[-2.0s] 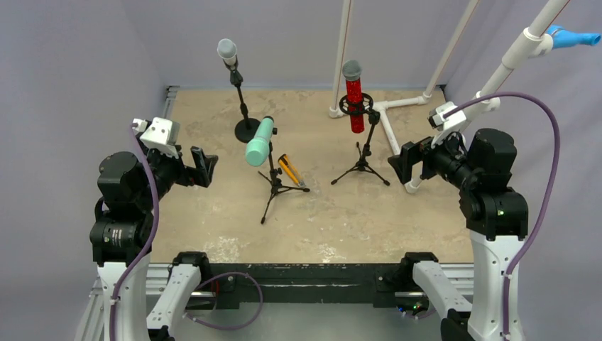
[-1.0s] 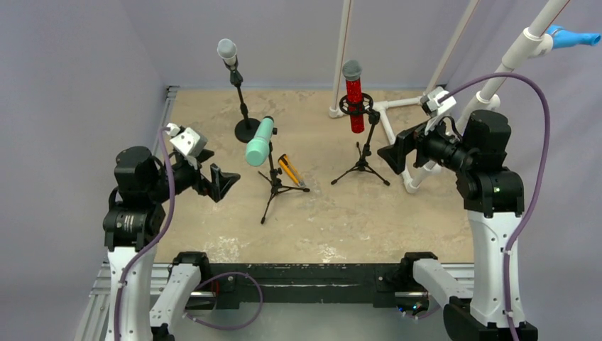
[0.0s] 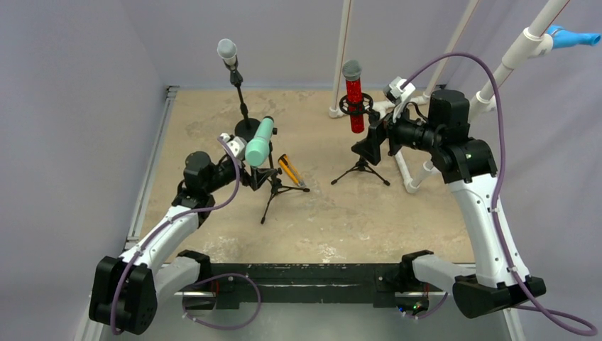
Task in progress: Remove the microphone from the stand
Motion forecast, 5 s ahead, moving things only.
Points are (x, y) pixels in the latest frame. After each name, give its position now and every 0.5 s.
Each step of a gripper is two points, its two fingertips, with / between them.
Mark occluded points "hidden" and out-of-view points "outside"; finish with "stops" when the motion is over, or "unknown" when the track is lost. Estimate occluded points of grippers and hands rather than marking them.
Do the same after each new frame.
mint green microphone: (261, 141) (261, 143) (262, 144) (262, 146) (266, 150) (260, 158) (254, 163) (254, 163) (249, 154) (230, 171) (217, 184)
black tripod stand with clip: (277, 177) (277, 177) (277, 178) (277, 178) (280, 184) (281, 190) stops
robot's left gripper: (259, 150)/(274, 168) (260, 143)/(275, 164) (270, 148)/(278, 159) (279, 159)/(280, 161) (286, 167)/(286, 170) (286, 175)/(286, 177) stops
robot's right gripper: (353, 147)/(373, 126) (349, 150)/(368, 127) (346, 152)/(364, 129) (346, 157)/(364, 134) (343, 159)/(359, 136) (315, 158)/(320, 123) (278, 173)/(273, 137) (264, 174)/(258, 140) (254, 161)/(251, 146) (251, 165)/(248, 150) (233, 190)/(228, 176)

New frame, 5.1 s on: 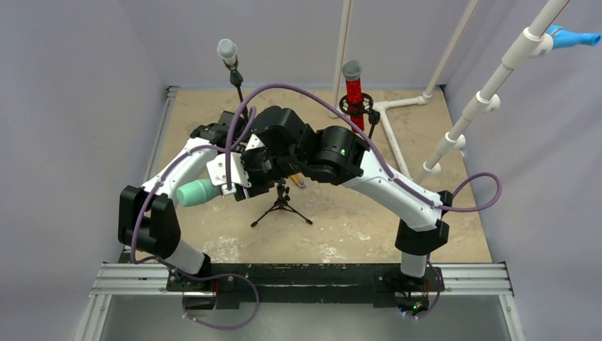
mint green microphone: (216, 186) (235, 179) (254, 143) (260, 145) (272, 150) (278, 143) (275, 122) (277, 117) (279, 118) (278, 122) (275, 124)
black tripod stand with clip: (280, 189) (277, 181) (278, 175) stops
robot's left gripper: (287, 178)/(286, 180) (281, 172)/(280, 174) (283, 164)/(283, 168) (279, 154)/(279, 182) (266, 138)/(272, 169) (252, 119)/(263, 147) (267, 105)/(274, 130) (272, 100)/(275, 126) (280, 103)/(282, 129) (287, 104)/(288, 119) (286, 109)/(287, 120)
robot's right gripper: (234, 189)/(229, 175) (252, 184)/(250, 169) (261, 155)/(262, 141) (267, 155)/(269, 142) (281, 166)/(281, 152) (285, 153)/(287, 140) (273, 136)/(275, 126) (275, 136)/(276, 127) (278, 136)/(279, 127) (277, 140)/(277, 132) (278, 142)/(279, 132)

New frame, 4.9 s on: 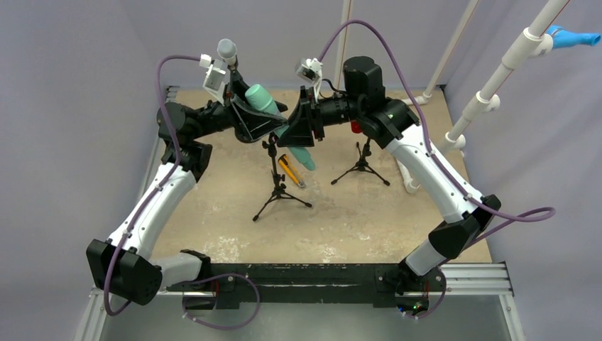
mint green microphone: (279, 125) (245, 114) (219, 135) (205, 175) (201, 192) (201, 198) stops
robot's left gripper: (287, 107)/(288, 118) (264, 100)/(268, 110) (216, 121)/(228, 127) (199, 163)/(211, 165) (198, 178)/(210, 179) (199, 186)/(210, 187) (197, 187)/(208, 188) (196, 187)/(207, 188) (196, 186)/(209, 187) (192, 180)/(210, 183) (211, 148)/(230, 159)
robot's right gripper: (277, 142)/(278, 134) (289, 145)/(292, 122) (303, 137)/(314, 112) (307, 142)/(318, 117) (309, 149)/(320, 125) (310, 151)/(320, 126) (311, 154)/(321, 129) (311, 154)/(321, 129) (311, 154)/(321, 129) (311, 159)/(321, 134) (302, 169)/(308, 147)

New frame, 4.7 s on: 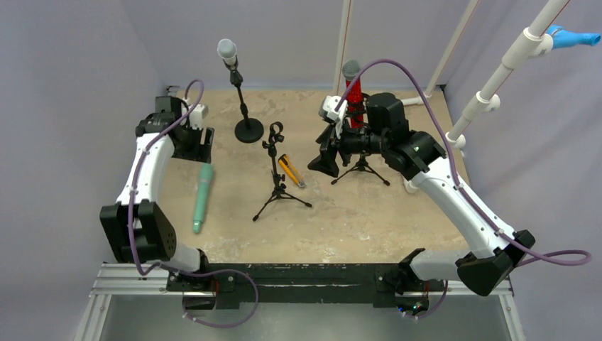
black tripod stand with clip: (278, 175) (278, 175) (278, 175) (281, 163) (284, 151) (286, 151) (288, 154) (291, 157) (295, 159) (297, 160) (297, 145)
robot's left gripper: (188, 158)/(210, 162) (243, 160)/(257, 179) (270, 152)/(279, 173) (281, 159)/(282, 161) (283, 129)/(284, 131) (283, 125)/(284, 126) (283, 125)/(284, 126) (291, 132)/(292, 133) (292, 131)/(292, 133) (283, 125)/(295, 139) (272, 124)/(284, 142)
robot's right gripper: (308, 165)/(316, 141) (301, 172)/(306, 150) (305, 177)/(309, 155) (307, 179)/(310, 157) (306, 180)/(309, 159) (303, 179)/(306, 160) (299, 173)/(302, 153) (287, 160)/(290, 143) (282, 151)/(282, 149) (286, 153)/(286, 151) (293, 123)/(294, 121)

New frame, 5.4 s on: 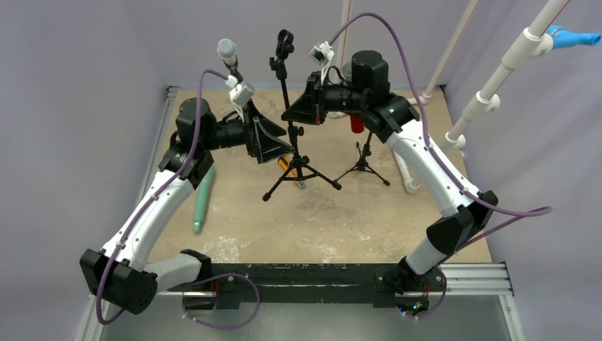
robot's left gripper: (286, 132)/(294, 147) (300, 141)/(303, 148) (304, 146)/(305, 148) (302, 147)/(303, 149) (301, 149)/(302, 151) (301, 151)/(302, 153) (301, 157)/(302, 159) stops
robot's right gripper: (283, 115)/(284, 114) (285, 106)/(286, 105) (286, 113)/(291, 106) (304, 126)/(311, 112) (301, 132)/(305, 126) (303, 132)/(304, 129) (306, 139)/(307, 127) (312, 152)/(318, 127) (300, 146)/(304, 134) (300, 142)/(301, 137) (303, 142)/(307, 125)

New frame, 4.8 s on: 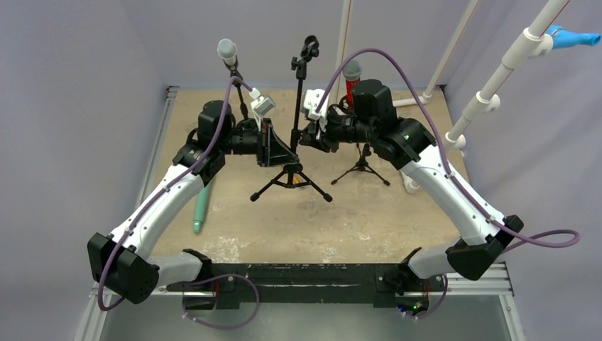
black tripod stand with clip: (296, 131) (296, 135) (295, 138) (296, 143) (298, 149) (296, 151) (289, 144) (287, 132) (298, 105) (298, 111) (298, 110)
robot's left gripper: (299, 157)/(300, 159) (300, 156)/(301, 158) (296, 161)/(296, 164) (295, 166)/(295, 169) (298, 170)/(299, 173) (297, 171)/(298, 174) (298, 166)/(299, 169) (288, 133)/(289, 136) (298, 103)/(300, 105) (298, 112)/(300, 114) (295, 102)/(298, 106)
robot's right gripper: (301, 139)/(303, 132) (308, 146)/(314, 126) (326, 118)/(337, 99) (315, 102)/(323, 86) (313, 97)/(316, 87) (306, 108)/(307, 106) (299, 140)/(306, 127) (318, 143)/(330, 117) (336, 140)/(351, 116) stops

